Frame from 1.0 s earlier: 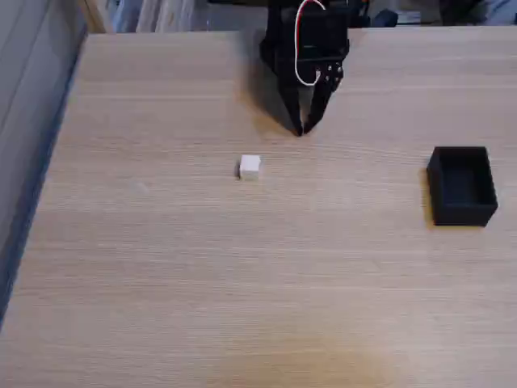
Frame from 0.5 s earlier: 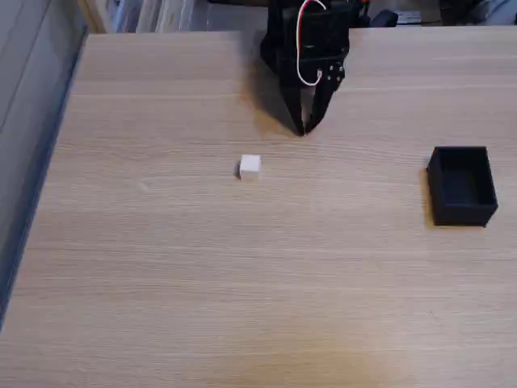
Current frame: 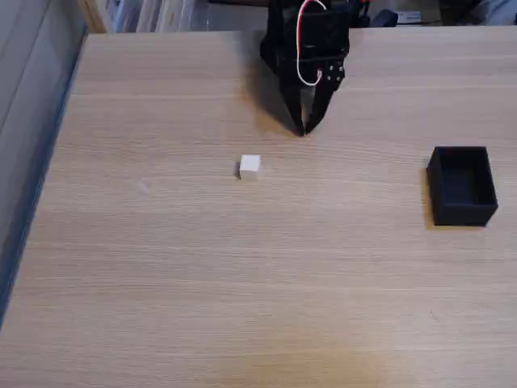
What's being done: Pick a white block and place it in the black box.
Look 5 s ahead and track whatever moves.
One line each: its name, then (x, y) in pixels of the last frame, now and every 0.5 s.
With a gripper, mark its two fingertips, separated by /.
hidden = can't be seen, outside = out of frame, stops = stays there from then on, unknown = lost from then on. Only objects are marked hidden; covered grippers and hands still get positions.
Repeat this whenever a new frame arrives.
white block: (250, 167) (250, 167) (250, 167) (250, 167) (250, 167) (250, 167) (249, 167) (249, 167) (269, 158) (347, 119) (425, 124)
gripper: (305, 133)/(306, 133) (306, 133)/(306, 133) (301, 123)/(301, 123) (273, 121)/(281, 121) (243, 143)/(272, 148) (234, 157)/(267, 163) (231, 170)/(264, 176) (244, 168)/(257, 169) (260, 159)/(274, 158) (334, 120)/(348, 117) (410, 129)/(424, 124)

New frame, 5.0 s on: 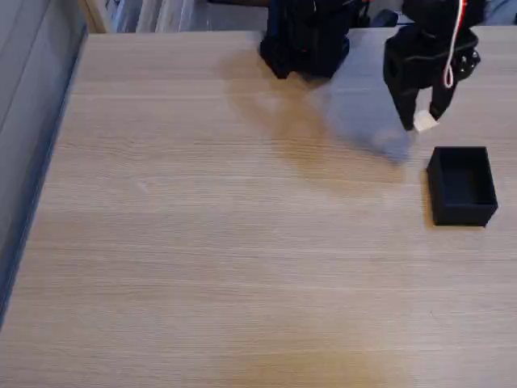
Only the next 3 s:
white block: (425, 124) (443, 151) (459, 175) (466, 185) stops
gripper: (410, 129)/(424, 124) (454, 160)/(468, 155) (456, 161)/(488, 153) (400, 151)/(401, 151) (301, 141)/(301, 141) (303, 138)/(303, 138) (310, 132)/(310, 132)

